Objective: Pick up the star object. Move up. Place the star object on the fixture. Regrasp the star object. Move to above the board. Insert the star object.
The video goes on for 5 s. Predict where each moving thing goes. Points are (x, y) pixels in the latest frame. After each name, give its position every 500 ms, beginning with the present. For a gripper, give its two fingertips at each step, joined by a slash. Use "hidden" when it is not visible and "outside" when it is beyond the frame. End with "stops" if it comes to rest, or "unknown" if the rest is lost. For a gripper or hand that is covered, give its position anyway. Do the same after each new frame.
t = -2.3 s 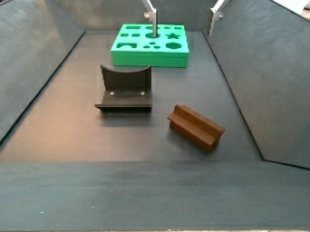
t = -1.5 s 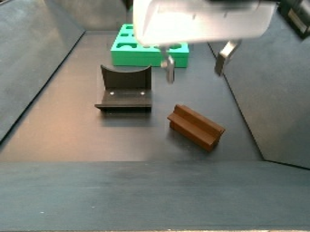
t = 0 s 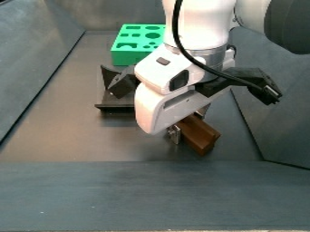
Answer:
brown star-shaped peg: (190, 130) (189, 128) (188, 126) (189, 117) (194, 99) (201, 72) (184, 58) (162, 47) (139, 37) (124, 21) (125, 32)
gripper: (177, 139)/(194, 128) (179, 136)/(191, 128) (177, 137)/(189, 129) (177, 127)/(190, 118) (179, 109)/(193, 100) (182, 84)/(198, 77) (181, 59)/(198, 53) (148, 46)/(165, 45) (130, 43)/(147, 44) (115, 25)/(134, 26) (115, 22)/(134, 22)

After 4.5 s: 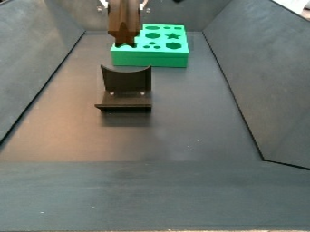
brown star-shaped peg: (124, 21) (125, 32) (125, 43) (125, 61) (124, 79) stops
gripper: (115, 25)/(134, 26) (115, 22)/(134, 22) (116, 24)/(134, 24) (117, 57)/(134, 57) (117, 79)/(132, 78) (108, 78)/(141, 78) (103, 56)/(139, 57) (99, 32)/(139, 32) (102, 5)/(142, 3) (101, 9)/(141, 5) (101, 10)/(142, 6)

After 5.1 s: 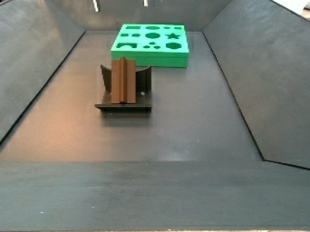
brown star-shaped peg: (124, 81) (124, 81) (124, 81) (124, 81) (124, 81) (124, 81) (124, 81) (125, 79) (128, 63) (132, 38) (135, 13)
gripper: (101, 11)/(142, 7) (102, 9)/(144, 6) (101, 7)/(145, 5) (101, 7)/(145, 4) (107, 38)/(147, 34) (110, 64)/(146, 62) (110, 78)/(145, 76) (117, 78)/(138, 77) (121, 63)/(138, 62) (124, 36)/(141, 36) (126, 8)/(145, 7)

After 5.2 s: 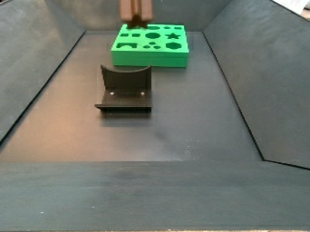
brown star-shaped peg: (136, 4) (139, 0) hidden hidden hidden hidden hidden (170, 1) (172, 5) (173, 9) (174, 14)
gripper: outside outside outside outside outside outside outside outside outside (171, 0)/(181, 2) (171, 7)/(181, 9)

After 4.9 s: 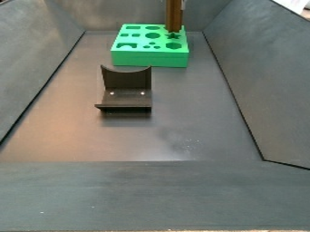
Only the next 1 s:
brown star-shaped peg: (174, 13) (173, 19) (171, 25)
gripper: (171, 6)/(181, 9) (171, 13)/(181, 15) (169, 18)/(178, 20)

